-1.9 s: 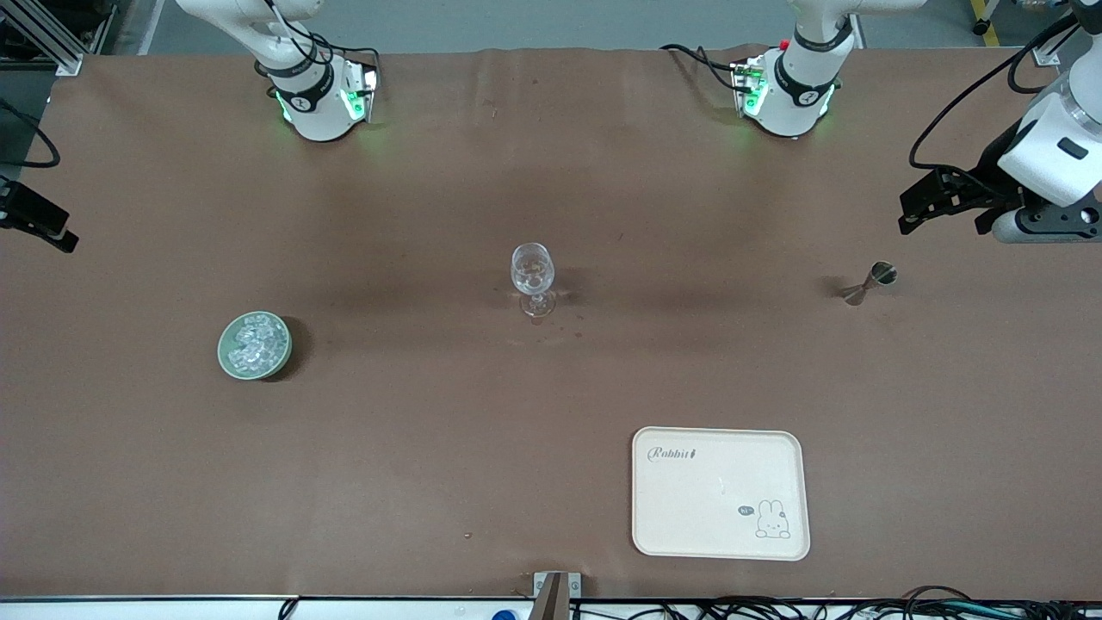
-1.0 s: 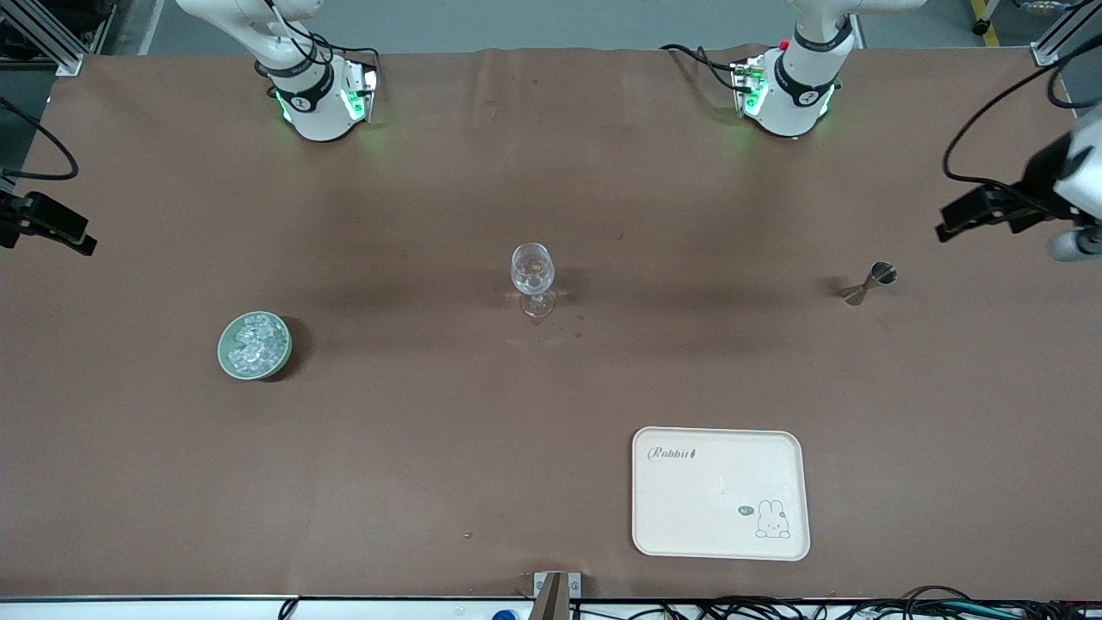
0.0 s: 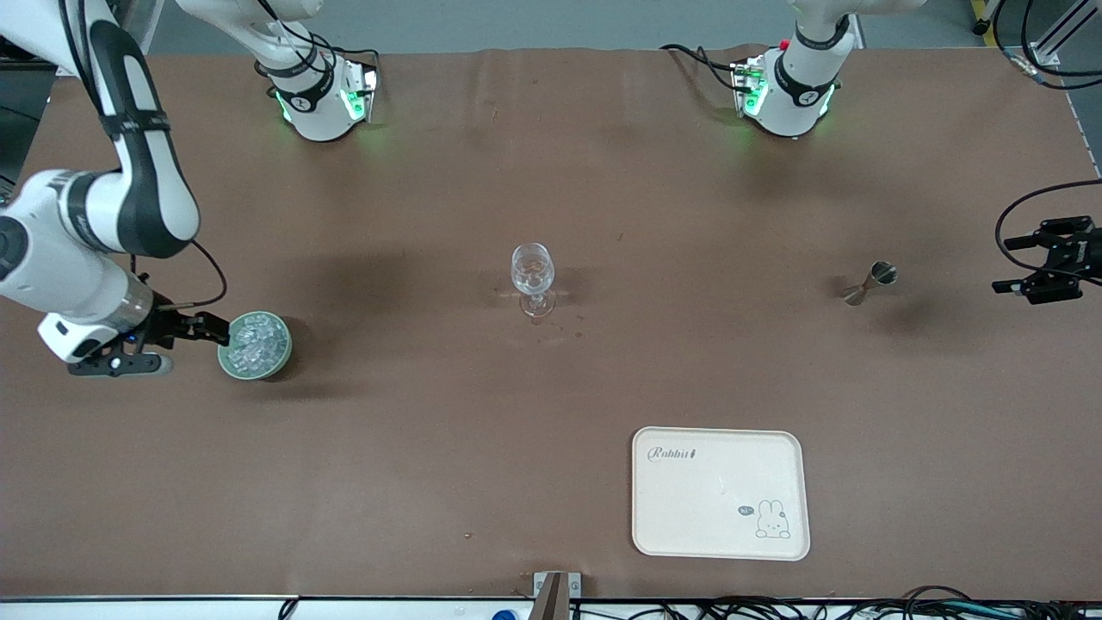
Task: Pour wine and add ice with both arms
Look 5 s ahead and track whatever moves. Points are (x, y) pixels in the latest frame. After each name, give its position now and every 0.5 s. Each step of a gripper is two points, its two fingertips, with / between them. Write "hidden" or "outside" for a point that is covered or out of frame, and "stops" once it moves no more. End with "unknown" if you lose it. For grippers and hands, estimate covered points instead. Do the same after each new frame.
metal jigger: (870, 284) (870, 284) (870, 284) (870, 284) (870, 284) (870, 284) (870, 284) (870, 284) (871, 288) (850, 292) (772, 286)
clear ice cube: (262, 346) (262, 346) (262, 346) (262, 346) (262, 346) (262, 346) (262, 346) (262, 346) (233, 355) (168, 352) (99, 303)
robot's left gripper: (993, 287)/(1003, 248) (957, 295)/(958, 252) (906, 289)/(904, 246) (894, 296)/(890, 255) (879, 296)/(873, 260) (869, 297)/(863, 264) (868, 299)/(861, 269) (861, 289)/(859, 280) (865, 296)/(863, 287) (846, 301)/(845, 291) (766, 297)/(767, 285)
robot's right gripper: (173, 344)/(225, 341) (209, 348)/(256, 345) (231, 352)/(265, 348) (238, 351)/(266, 348) (240, 351)/(264, 348) (242, 349)/(265, 346) (245, 349)/(259, 347) (246, 349)/(259, 347) (223, 358)/(236, 357) (147, 356)/(163, 356) (77, 304)/(94, 304)

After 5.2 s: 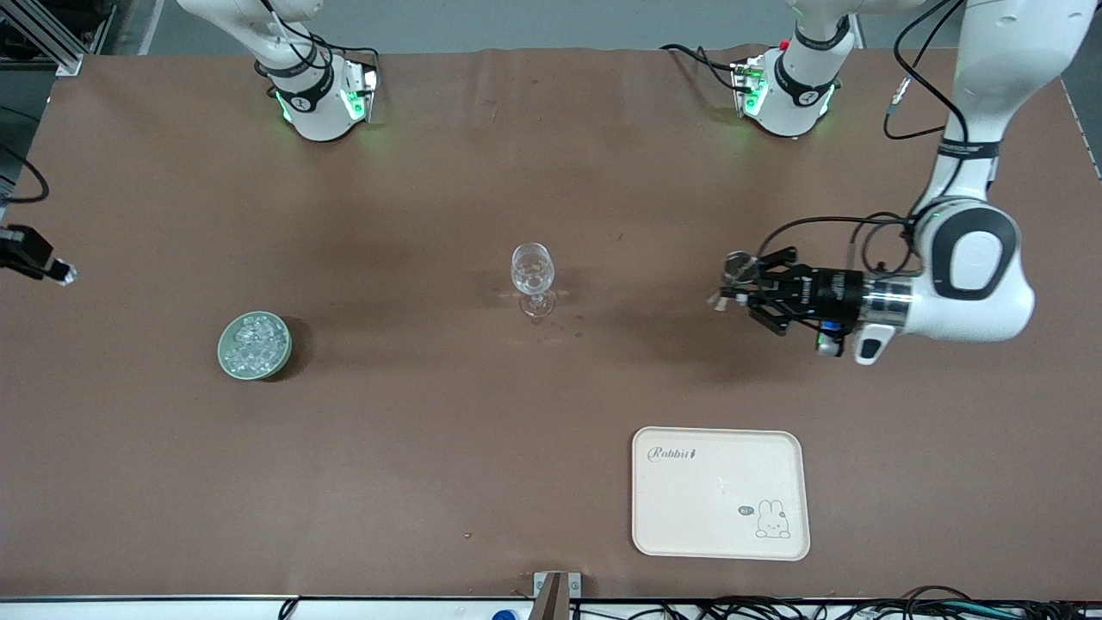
metal jigger: (730, 282) (677, 275) (623, 267) (570, 259) (563, 267) (559, 268) (557, 265) (553, 257) (600, 288) (660, 347) (721, 405)
clear ice cube: (67, 276) (65, 259) (63, 243) (60, 226) (60, 226) (60, 226) (60, 226) (60, 226) (118, 229) (289, 239) (461, 250)
robot's left gripper: (720, 290)/(722, 278) (619, 270)/(622, 258) (584, 265)/(587, 254) (575, 275)/(578, 264) (568, 287)/(572, 277) (560, 285)/(564, 275) (563, 281)/(567, 271) (557, 274)/(561, 264) (603, 307)/(605, 296) (674, 371)/(673, 359) (727, 428)/(724, 416)
robot's right gripper: (46, 272)/(64, 273) (29, 217)/(50, 219) (33, 220)/(53, 222) (37, 221)/(57, 222) (37, 221)/(58, 223) (38, 221)/(58, 223) (38, 221)/(58, 223) (38, 221)/(59, 223) (95, 225)/(114, 228) (292, 262)/(308, 268) (456, 251)/(471, 257)

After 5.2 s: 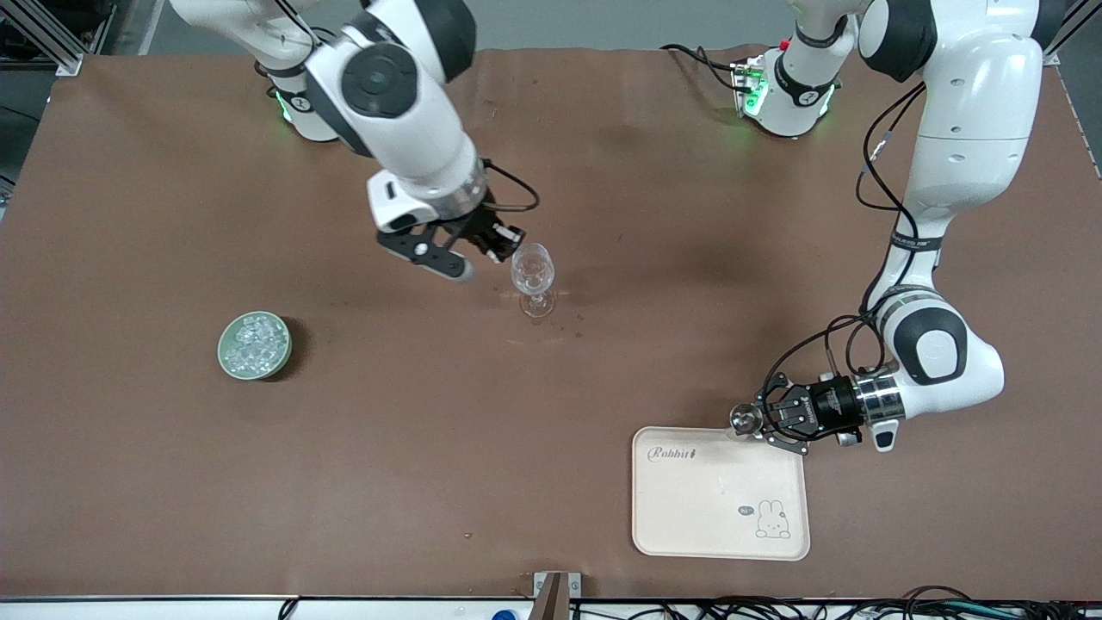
metal jigger: (740, 424) (752, 435) (764, 446) (769, 454) (770, 462) stops
clear ice cube: (517, 253) (525, 258) (534, 262) (536, 267) (535, 272) stops
robot's left gripper: (736, 433)/(733, 421) (745, 444)/(741, 432) (761, 457)/(756, 445) (777, 471)/(771, 460) (766, 479)/(760, 468) (780, 494)/(759, 458) (794, 491)/(770, 443) (819, 471)/(804, 421) (875, 476)/(864, 425) (975, 463)/(975, 417) (936, 405)/(981, 379)
robot's right gripper: (489, 248)/(503, 254) (515, 242)/(528, 247) (517, 250)/(530, 255) (520, 255)/(526, 257) (512, 257)/(529, 264) (410, 253)/(465, 273) (148, 270)/(213, 288) (5, 266)/(81, 278) outside/(54, 270) outside/(74, 268) (2, 259)/(76, 266)

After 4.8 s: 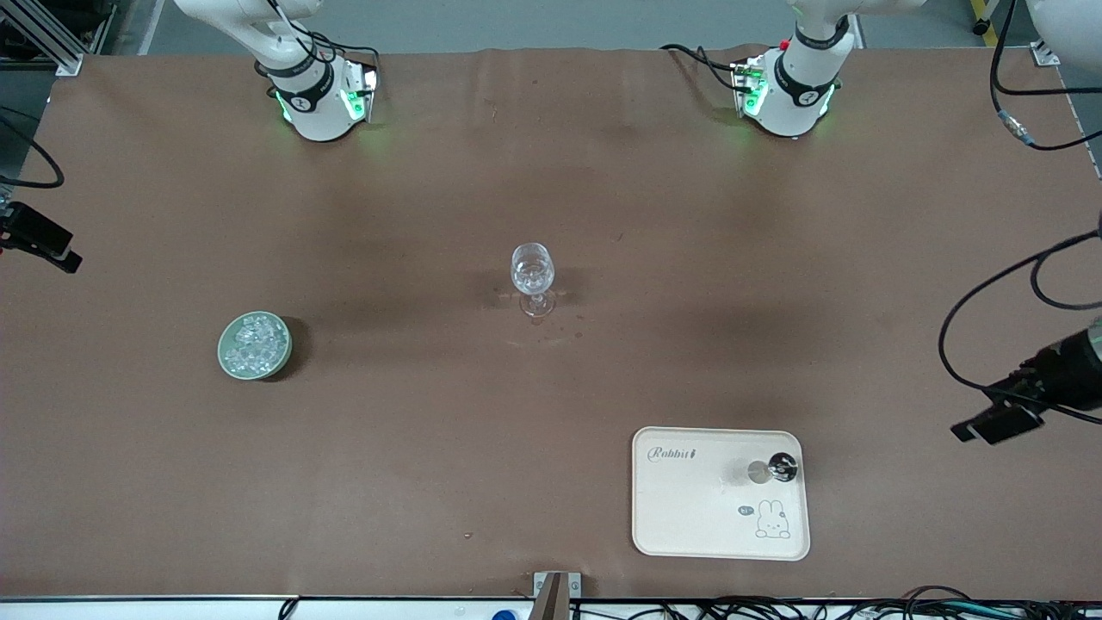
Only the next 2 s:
robot's left gripper: (960, 435)/(987, 398) (930, 321)/(991, 315) (926, 262)/(996, 264) (930, 282)/(1000, 283) (914, 291)/(982, 293)

